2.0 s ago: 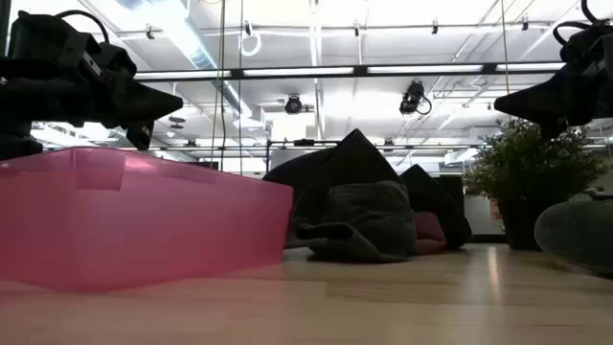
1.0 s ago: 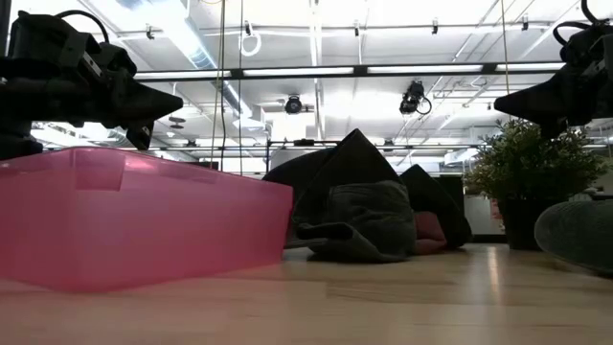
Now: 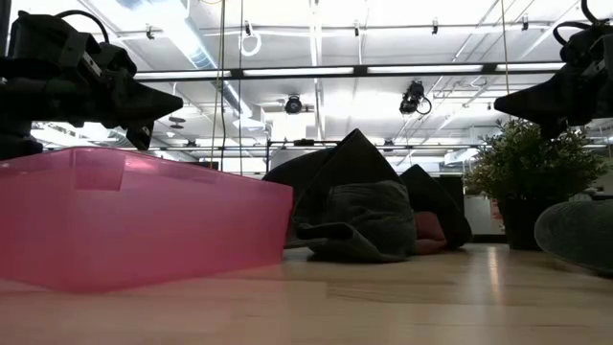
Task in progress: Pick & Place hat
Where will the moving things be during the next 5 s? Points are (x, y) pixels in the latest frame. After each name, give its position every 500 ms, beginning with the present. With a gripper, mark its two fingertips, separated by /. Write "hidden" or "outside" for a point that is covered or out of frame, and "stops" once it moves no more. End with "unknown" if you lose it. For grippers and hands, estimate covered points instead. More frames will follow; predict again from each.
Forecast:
robot's left gripper: (182, 105)/(181, 104) (182, 105)/(181, 104) (186, 105)/(186, 103) (186, 72)/(185, 71) (183, 10)/(183, 10) outside outside outside stops
robot's right gripper: (493, 105)/(493, 107) (493, 105)/(492, 107) (492, 94)/(491, 96) (503, 41)/(501, 45) outside outside (467, 1)/(470, 18) (413, 30)/(414, 42) (421, 121)/(424, 127) (422, 154)/(426, 156) (425, 190)/(432, 193)

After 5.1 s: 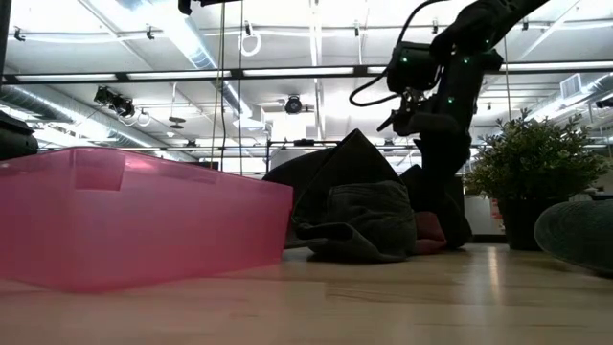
black cap: (423, 209) (419, 195) (392, 111) (369, 23) hidden hidden hidden hidden hidden hidden (340, 43)
robot's left gripper: outside outside outside outside outside outside outside outside outside outside (314, 47)/(315, 46)
robot's right gripper: (425, 192)/(432, 195) (422, 180)/(422, 180) (400, 71)/(400, 71) outside outside outside outside outside outside outside outside

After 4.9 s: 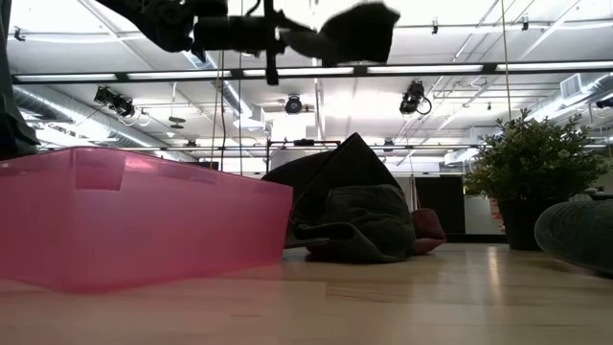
black cap: (347, 36) (293, 89) (237, 98) (239, 139) (259, 155) (257, 178) (271, 186) (279, 184) (283, 185) (283, 192) (283, 195)
robot's left gripper: (316, 34)/(316, 33) (274, 69)/(274, 68) (239, 74)/(240, 74) (240, 119)/(240, 119) (256, 131)/(257, 131) (261, 161)/(262, 161) (274, 167)/(275, 167) (273, 166)/(278, 164) (283, 162)/(298, 152) (289, 188)/(300, 181) (297, 185)/(307, 179)
robot's right gripper: outside outside/(392, 13) outside/(375, 8) outside/(362, 16) outside/(362, 13) outside/(362, 14) outside/(362, 15) outside/(363, 22) outside/(363, 22) outside/(363, 23) (364, 1)/(365, 29)

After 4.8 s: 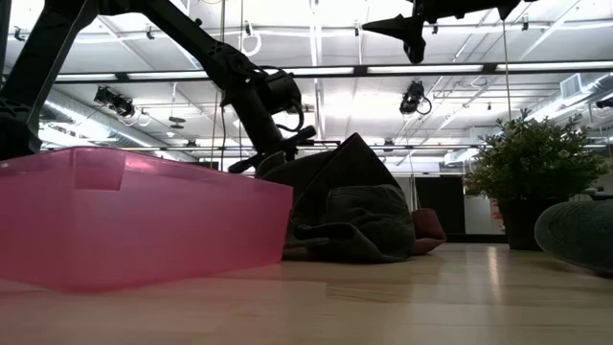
black cap: (283, 196) (283, 194) (280, 198) (276, 204) stops
dark green cap: (342, 200) (342, 200) (342, 200) (342, 200) (342, 200) (342, 200) (342, 200) (342, 200) (345, 181) (358, 87) (376, 14)
robot's left gripper: (290, 190)/(299, 185) (297, 176)/(311, 166) (282, 168)/(299, 156) (271, 96)/(282, 82) (278, 40)/(284, 22) (286, 22)/(288, 3) (287, 19)/(287, 1) (287, 16)/outside (286, 20)/(285, 1) (286, 22)/(287, 4) outside
robot's right gripper: outside/(364, 27) (364, 1)/(365, 30) (364, 0)/(365, 33) outside/(371, 32) (410, 1)/(415, 30) (476, 15)/(486, 45) (404, 87)/(413, 111) (373, 168)/(384, 181) (369, 151)/(370, 153) (372, 24)/(372, 24) outside

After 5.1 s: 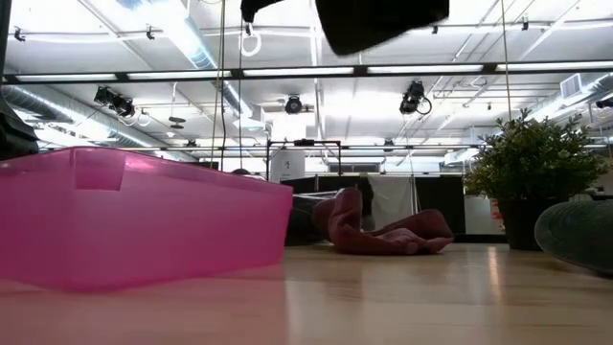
dark green cap: (380, 2) hidden hidden hidden hidden hidden (297, 63) (301, 66) (307, 71) (317, 47) (295, 73)
robot's left gripper: outside outside outside outside outside outside outside (277, 55)/(276, 55) (287, 41)/(287, 42) (292, 9)/(292, 10) (271, 44)/(271, 45)
robot's right gripper: outside outside outside outside outside outside outside outside outside outside/(399, 1) outside/(386, 13)

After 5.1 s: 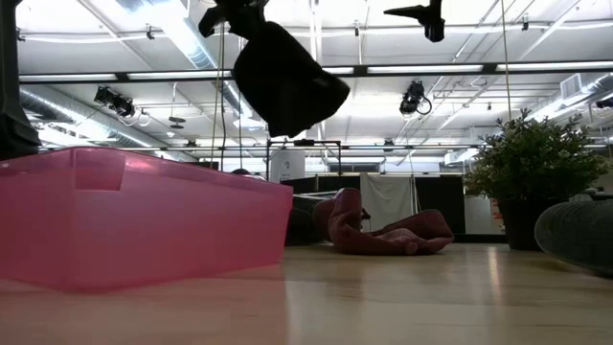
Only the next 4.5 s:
black cap: (274, 207) (274, 207) (274, 207) (274, 207) (274, 207) (276, 211) (288, 214) (295, 215) stops
dark green cap: (289, 81) (292, 95) (295, 109) (291, 127) (278, 150) (274, 173) (286, 181) (290, 185) (283, 188) (277, 187)
dark red cap: (385, 225) (385, 225) (385, 225) (385, 225) (385, 225) (385, 225) (399, 226) (409, 226) stops
robot's left gripper: (273, 46)/(273, 46) (279, 90)/(279, 90) (287, 90)/(286, 91) (282, 82)/(282, 82) (268, 110)/(267, 111) (268, 133)/(267, 134) (293, 145)/(292, 146) (280, 157)/(278, 158) (283, 154)/(265, 166) (272, 116)/(257, 132)
robot's right gripper: outside/(385, 12) outside/(382, 14) outside/(381, 13) outside/(381, 13) outside/(381, 13) outside/(381, 13) outside/(381, 18) outside/(375, 26) outside/(374, 20) outside/(374, 17)

